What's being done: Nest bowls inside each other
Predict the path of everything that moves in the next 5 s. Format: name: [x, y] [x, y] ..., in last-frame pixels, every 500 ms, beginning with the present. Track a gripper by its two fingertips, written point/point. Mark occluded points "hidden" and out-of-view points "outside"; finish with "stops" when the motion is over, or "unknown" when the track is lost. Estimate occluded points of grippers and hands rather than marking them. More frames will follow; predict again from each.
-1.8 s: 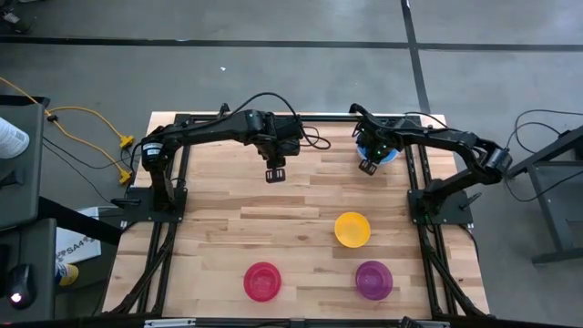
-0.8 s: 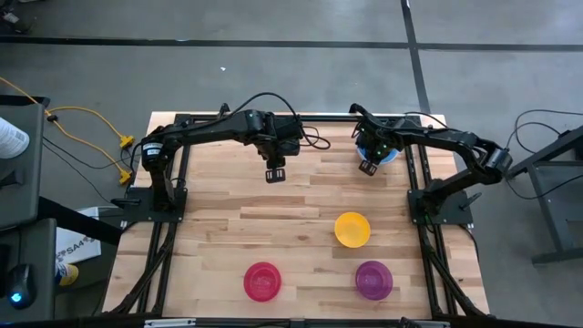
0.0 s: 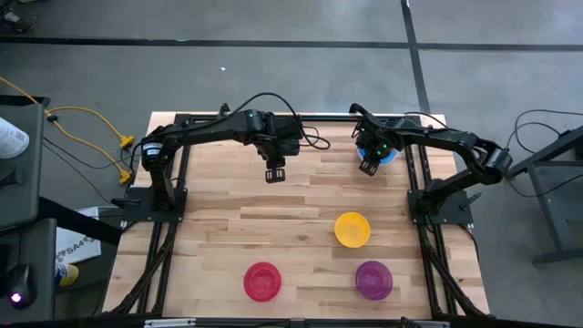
robot's left gripper: [281, 161]/[281, 164] [281, 161]/[281, 164] [281, 161]/[281, 164] [277, 162]/[278, 165] [276, 167]/[276, 170] [278, 182]/[278, 185] [278, 192]/[277, 195] stops
robot's right gripper: [367, 161]/[370, 155] [364, 152]/[367, 146] [362, 159]/[365, 153] [359, 183]/[360, 177] [360, 200]/[361, 194] [357, 212]/[358, 206] [357, 216]/[358, 210] [357, 219]/[358, 213] [357, 218]/[358, 213] [357, 217]/[358, 216] [356, 219]/[357, 218]

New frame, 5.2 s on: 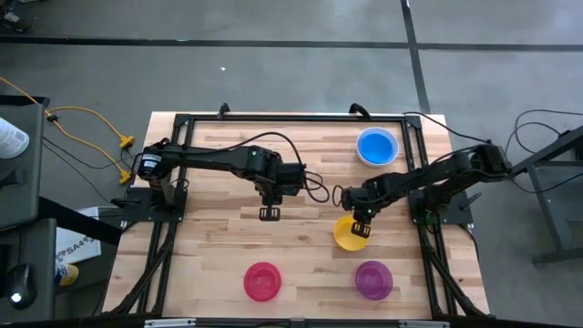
yellow bowl: [351, 233] [353, 232] [350, 213] [346, 193] [358, 166] [368, 148] [376, 139] [377, 142] [377, 144] [375, 147] [374, 148]
robot's right gripper: [355, 220]/[356, 219] [356, 218]/[356, 218] [354, 208]/[354, 208] [351, 181]/[351, 181] [365, 154]/[365, 154] [378, 139]/[378, 139] [387, 133]/[387, 133] [388, 136]/[388, 136] [387, 138]/[387, 138] [383, 141]/[383, 141] [381, 142]/[384, 140]

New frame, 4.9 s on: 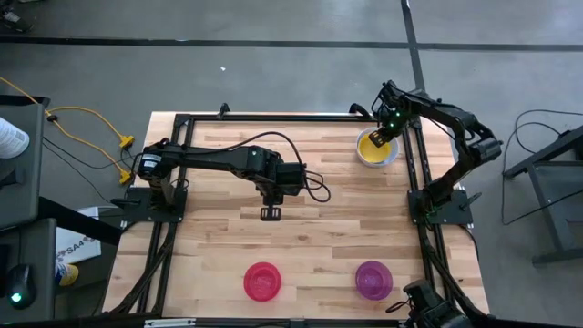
robot's left gripper: [280, 196]/[279, 200] [280, 196]/[279, 200] [280, 196]/[279, 200] [279, 196]/[279, 200] [273, 196]/[272, 200] [264, 204]/[264, 208] [280, 232]/[279, 236] [269, 249]/[268, 253] [266, 253]/[265, 256] [263, 262]/[262, 266] [262, 261]/[262, 265]
robot's right gripper: [382, 141]/[383, 140] [380, 142]/[383, 140] [378, 137]/[381, 135] [365, 133]/[368, 130] [349, 160]/[351, 156] [366, 184]/[368, 179] [371, 197]/[373, 193] [366, 207]/[368, 202] [363, 209]/[365, 204] stops

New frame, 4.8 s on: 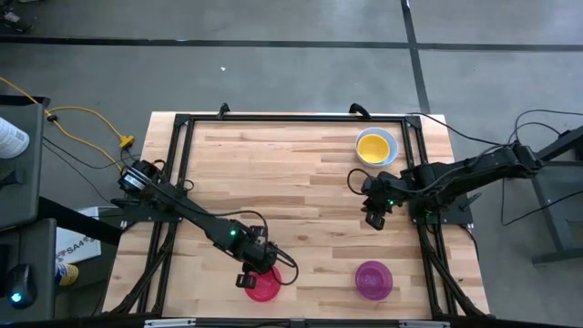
pink bowl: [262, 282] [262, 282] [262, 282] [262, 282] [259, 284] [260, 279] [275, 249] [290, 218] [295, 205] [297, 195] [292, 201]
robot's left gripper: [262, 262]/[261, 266] [263, 260]/[262, 264] [262, 262]/[262, 266] [261, 263]/[260, 267] [260, 266]/[260, 267] [261, 265]/[261, 265] [272, 240]/[272, 240] [292, 203]/[292, 203] [296, 178]/[296, 178] [296, 181]/[296, 181] [293, 187]/[293, 187]
robot's right gripper: [362, 210]/[363, 205] [362, 210]/[363, 205] [362, 210]/[363, 205] [361, 210]/[363, 205] [361, 210]/[363, 205] [361, 210]/[363, 205] [358, 213]/[359, 208] [357, 218]/[358, 213] [355, 220]/[354, 215] [332, 225]/[330, 219] [322, 221]/[320, 215]

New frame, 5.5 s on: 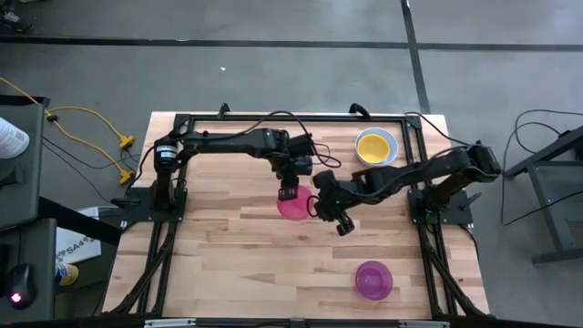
robot's right gripper: [318, 215]/[316, 209] [318, 212]/[316, 209] [318, 215]/[316, 210] [315, 220]/[312, 214] [314, 222]/[311, 217] [313, 225]/[309, 220] [313, 224]/[309, 219] [310, 222]/[307, 216] [312, 221]/[309, 216] [311, 226]/[308, 220] [310, 227]/[307, 222]

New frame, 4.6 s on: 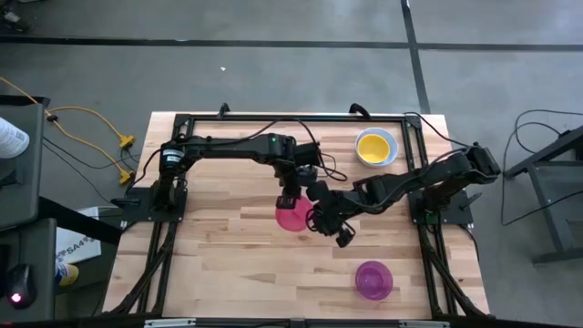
pink bowl: [294, 213] [293, 211] [289, 214] [289, 215] [288, 216] [286, 215] [295, 202] [301, 193] [303, 189] [306, 184] [306, 181]
robot's left gripper: [299, 199]/[299, 199] [299, 198]/[299, 198] [296, 201]/[296, 201] [298, 202]/[298, 202] [298, 203]/[298, 203] [295, 201]/[295, 201] [299, 192]/[299, 192] [294, 173]/[294, 173] [289, 177]/[289, 177] [296, 170]/[296, 170] [293, 170]/[293, 170]
robot's right gripper: [311, 226]/[308, 220] [310, 227]/[307, 221] [312, 229]/[309, 224] [313, 230]/[310, 225] [312, 230]/[309, 225] [312, 229]/[308, 223] [312, 227]/[309, 221] [311, 214]/[310, 208] [304, 208]/[303, 202] [297, 213]/[296, 207] [296, 210]/[296, 204]

